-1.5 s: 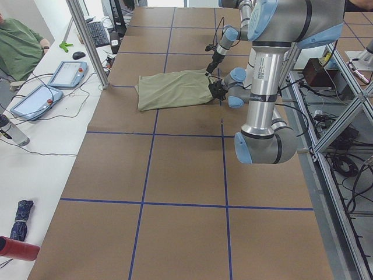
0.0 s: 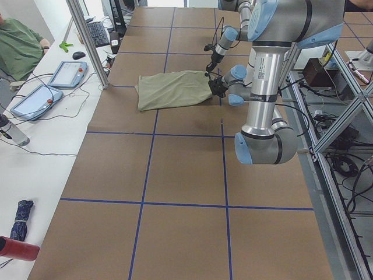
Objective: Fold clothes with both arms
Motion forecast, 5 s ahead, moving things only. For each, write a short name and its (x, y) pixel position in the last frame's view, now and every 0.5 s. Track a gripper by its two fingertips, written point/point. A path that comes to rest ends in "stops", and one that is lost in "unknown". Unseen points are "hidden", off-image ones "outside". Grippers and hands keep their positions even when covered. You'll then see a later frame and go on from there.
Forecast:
olive green shirt: (174, 90) (179, 90) (184, 90) (187, 90) (184, 93) (181, 94) (179, 94) (177, 94) stops
robot's left gripper: (214, 91)/(214, 90) (223, 69)/(223, 68) (217, 68)/(217, 67) (193, 81)/(193, 81) (178, 93)/(177, 93) (169, 97)/(169, 97) (164, 98)/(163, 97) (160, 101)/(160, 99) (161, 102)/(163, 92) stops
robot's right gripper: (206, 75)/(206, 75) (216, 56)/(216, 56) (210, 55)/(210, 55) (187, 68)/(188, 68) (179, 73)/(179, 73) (172, 75)/(172, 75) (169, 76)/(169, 76) (166, 79)/(168, 77) (164, 77)/(169, 71) (176, 85)/(179, 78) (171, 86)/(174, 77)

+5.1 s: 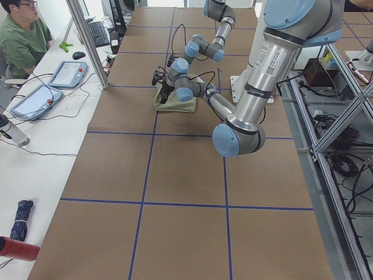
robot's left gripper: (161, 103)/(164, 91) (161, 103)/(164, 91) (163, 105)/(165, 94) (165, 109)/(167, 100) (149, 111)/(152, 102) (134, 116)/(138, 107) (137, 106)/(144, 96) (130, 121)/(142, 111) (134, 168)/(146, 152) (141, 203)/(152, 183) (152, 208)/(161, 187)
robot's right gripper: (169, 85)/(172, 77) (150, 72)/(154, 63) (146, 70)/(151, 62) (147, 70)/(152, 63) (147, 70)/(152, 63) (149, 69)/(152, 61) (151, 50)/(152, 43) (158, 20)/(156, 13) (173, 8)/(172, 2) (184, 3)/outside (186, 2)/outside

